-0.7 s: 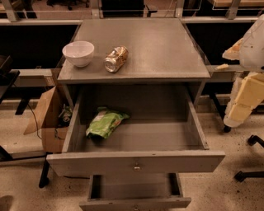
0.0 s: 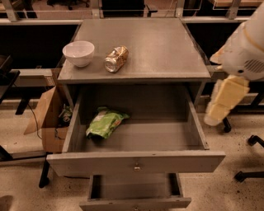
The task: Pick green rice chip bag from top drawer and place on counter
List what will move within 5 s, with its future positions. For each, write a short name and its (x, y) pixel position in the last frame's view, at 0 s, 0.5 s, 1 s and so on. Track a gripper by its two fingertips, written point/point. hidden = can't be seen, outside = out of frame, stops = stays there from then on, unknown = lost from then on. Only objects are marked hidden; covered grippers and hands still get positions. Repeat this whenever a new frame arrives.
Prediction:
robot gripper with yellow fingers: (210, 123)/(211, 60) (166, 123)/(179, 68) (128, 128)/(147, 80) (96, 135)/(117, 91) (90, 136)/(111, 94) (94, 134)/(116, 97) (94, 133)/(114, 100) (91, 135)/(109, 105) (86, 136)/(106, 108) (84, 137)/(104, 110) (88, 135)/(102, 115)

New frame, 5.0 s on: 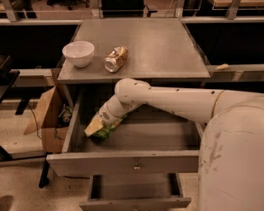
green rice chip bag: (106, 123) (107, 124) (113, 123) (121, 121) (129, 119) (144, 108) (156, 89) (162, 71) (160, 59) (157, 52) (155, 53)
robot gripper with yellow fingers: (88, 135)/(102, 115) (91, 132)/(99, 121) (97, 130)/(104, 122) (106, 128)/(113, 120) (115, 126)/(122, 118) (129, 113)/(137, 106) (138, 94)/(147, 88) (143, 74)/(153, 69) (143, 59)/(152, 54) (142, 48)/(151, 44) (141, 48)/(154, 42)

